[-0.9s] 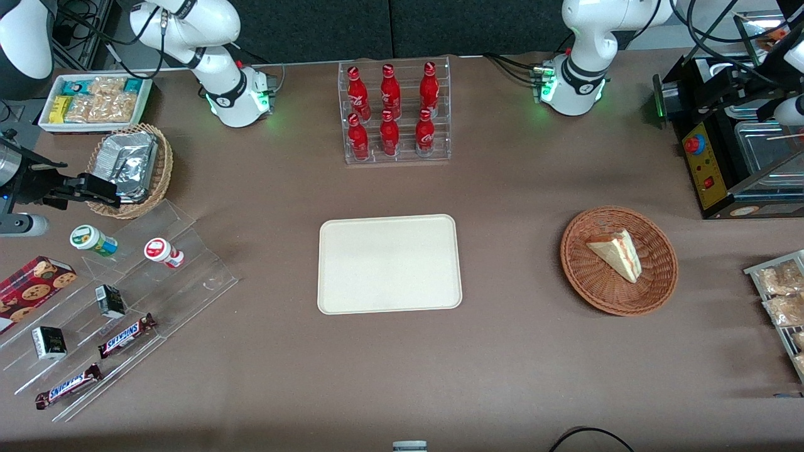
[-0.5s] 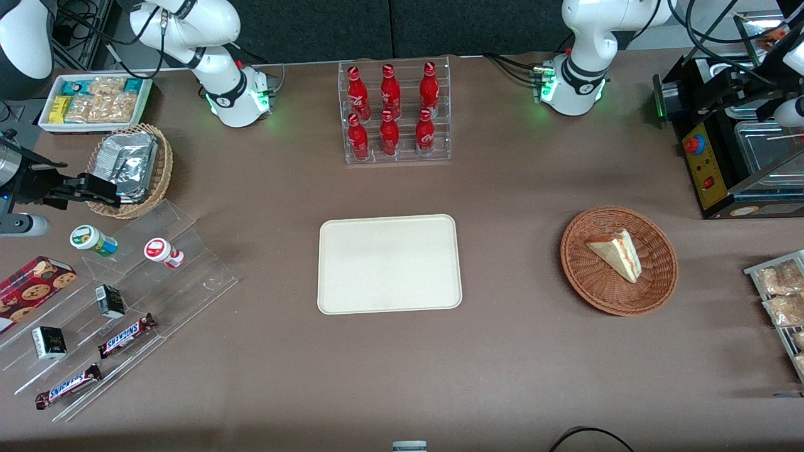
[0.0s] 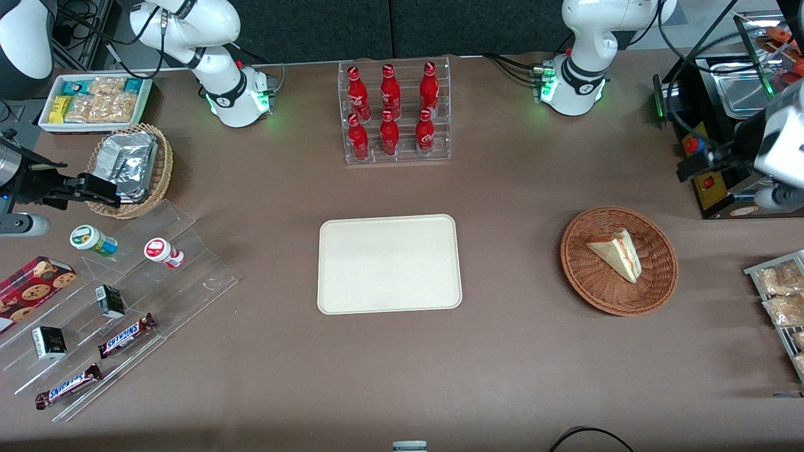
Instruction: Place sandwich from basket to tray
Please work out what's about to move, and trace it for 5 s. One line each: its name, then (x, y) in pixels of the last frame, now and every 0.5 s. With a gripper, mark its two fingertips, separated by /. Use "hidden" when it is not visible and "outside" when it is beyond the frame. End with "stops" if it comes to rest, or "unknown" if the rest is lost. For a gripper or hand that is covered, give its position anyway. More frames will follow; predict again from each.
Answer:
triangular sandwich: (618, 255) (618, 255) (618, 255) (618, 255) (618, 255) (618, 255) (618, 255) (621, 244) (578, 224) (496, 236) (420, 247)
gripper: (681, 176)/(732, 162) (656, 237)/(691, 211) (638, 254)/(660, 228) (629, 251)/(646, 224) (617, 250)/(634, 225) (608, 251)/(623, 229) (612, 249)/(617, 241) (619, 233)/(623, 229) (567, 200)/(572, 196) (462, 201)/(468, 199) (415, 222)/(421, 221)

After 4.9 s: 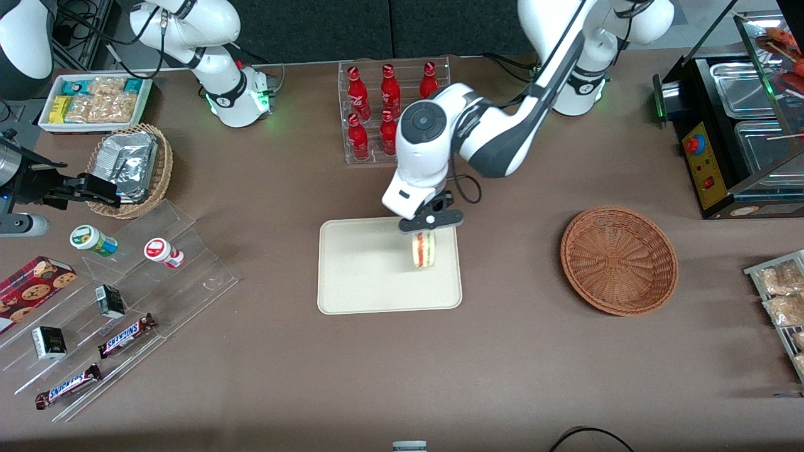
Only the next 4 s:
triangular sandwich: (423, 246) (395, 256) stops
gripper: (419, 220)/(425, 219) (393, 234)/(398, 233) (395, 236)/(400, 235) (395, 238)/(405, 236) (386, 236)/(421, 227) (448, 202)/(488, 185) (543, 185)/(591, 169) (675, 144)/(731, 136) (705, 121)/(760, 113)

